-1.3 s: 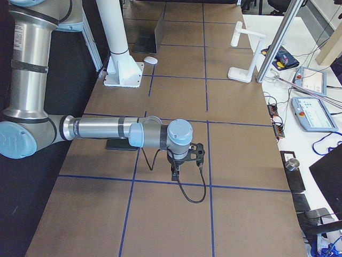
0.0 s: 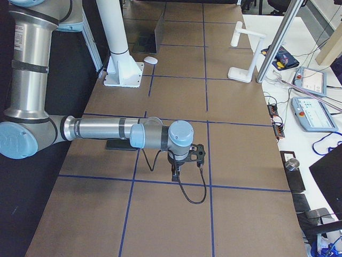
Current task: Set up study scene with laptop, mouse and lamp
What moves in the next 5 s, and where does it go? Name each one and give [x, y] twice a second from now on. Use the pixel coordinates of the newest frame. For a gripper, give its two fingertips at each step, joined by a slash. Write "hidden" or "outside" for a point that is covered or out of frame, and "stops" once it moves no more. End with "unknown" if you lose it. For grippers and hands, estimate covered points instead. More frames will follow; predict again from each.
grey open laptop: [151, 37] [151, 37] [151, 37] [151, 37] [151, 37] [151, 37] [151, 37] [151, 37] [151, 36] [165, 32] [179, 39]
robot's left gripper: outside outside [178, 0]/[177, 4] [166, 2]/[169, 6] [160, 8]/[165, 13] [153, 14]/[161, 18] [149, 19]/[158, 23] [153, 22]/[160, 24] [158, 24]/[160, 24] [170, 20]/[170, 20] [186, 22]/[187, 22]
robot's right gripper: [176, 159]/[175, 177] [176, 157]/[175, 175] [178, 157]/[179, 176] [179, 160]/[180, 178] stops

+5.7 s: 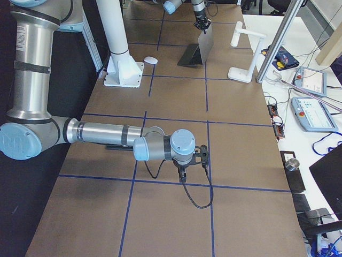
grey open laptop: [198, 49] [196, 60] [196, 66] [197, 68] [198, 71] stops
robot's left gripper: [204, 33]/[205, 33] [205, 42]/[206, 42] [205, 51]/[205, 51] [207, 55]/[208, 55] [207, 55]/[210, 55] [206, 53]/[214, 52] [207, 47]/[216, 46] [201, 41]/[210, 40] [195, 36]/[204, 35] stops
robot's right gripper: [181, 158]/[182, 177] [181, 158]/[182, 176] [181, 158]/[181, 176] [180, 159]/[180, 178] [180, 158]/[180, 177] [181, 157]/[182, 175] [182, 149]/[185, 166] [171, 136]/[172, 152] [153, 133]/[153, 148] [141, 138]/[139, 152] [137, 142]/[134, 156]

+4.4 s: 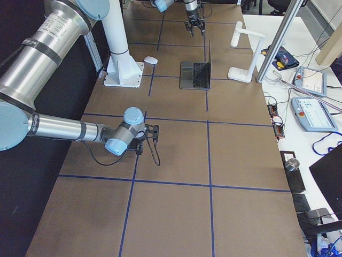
black mouse pad: [122, 143] [122, 142] [122, 142] [123, 140] [128, 135] [133, 131] [142, 125] [159, 117] [176, 110] [189, 104] [193, 103]
robot's left gripper: [193, 35]/[202, 35] [193, 35]/[202, 35] [193, 35]/[202, 35] [193, 35]/[202, 35] [192, 34]/[200, 34] [177, 33]/[185, 36] [163, 37]/[167, 42] [156, 40]/[158, 46] [156, 41]/[156, 47] [156, 41]/[154, 47] [153, 42]/[150, 49]
robot's right gripper: [143, 137]/[142, 152] [138, 141]/[135, 154] [135, 144]/[133, 157] [134, 147]/[133, 149] [135, 143]/[135, 143] [142, 132]/[142, 133] [155, 125]/[155, 125] [176, 117]/[176, 117] [192, 112]/[192, 112] [201, 107]/[201, 107] [204, 106]/[204, 107]

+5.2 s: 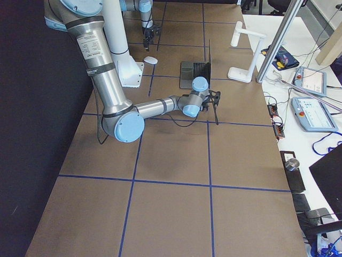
white computer mouse: [151, 60] [151, 60] [151, 60] [151, 60] [151, 60] [151, 60] [152, 59] [155, 59] [162, 59] [172, 71] [180, 81]
robot's left gripper: [152, 44]/[148, 50] [153, 49]/[146, 55] [153, 55]/[147, 60] [154, 55]/[147, 60] [154, 55]/[147, 61] [153, 56]/[147, 61] [152, 58]/[148, 61] [155, 57]/[151, 61] [163, 58]/[159, 61] [173, 68]/[170, 72] [183, 82]/[181, 87]
robot's right gripper: [205, 106]/[204, 107] [209, 101]/[206, 110] [210, 98]/[207, 111] [210, 97]/[207, 110] [210, 97]/[207, 110] [210, 96]/[207, 109] [210, 96]/[207, 109] [210, 94]/[207, 107] [213, 96]/[209, 110] [215, 100]/[210, 114] [215, 101]/[210, 116]

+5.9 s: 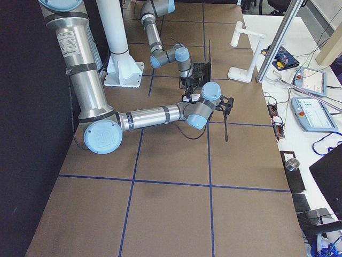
robot's left gripper: [192, 95]/[190, 101] [197, 94]/[196, 100] [197, 93]/[196, 101] [197, 93]/[196, 101] [196, 90]/[196, 97] [192, 76]/[191, 81] [192, 58]/[192, 61] [196, 39]/[195, 41] [200, 20]/[198, 23] [201, 1]/[198, 5] outside
robot's right gripper: [214, 102]/[210, 116] [214, 102]/[209, 116] [214, 101]/[209, 115] [214, 101]/[209, 115] [216, 103]/[211, 117] [212, 115]/[209, 130] [203, 137]/[204, 153] [198, 152]/[202, 169] [193, 148]/[197, 166] [190, 151]/[193, 169] [191, 154]/[193, 173]

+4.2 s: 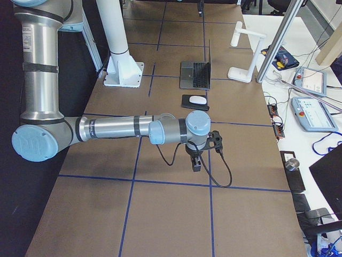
robot's left gripper: [201, 12]/[200, 16] outside/[196, 1] outside outside outside outside outside outside outside stops
robot's right gripper: [191, 150]/[195, 168] [190, 152]/[193, 170] [191, 155]/[193, 173] [181, 156]/[184, 175] [174, 161]/[177, 180] [174, 160]/[177, 178] [175, 157]/[178, 175] [176, 154]/[178, 173] [176, 157]/[178, 175] stops

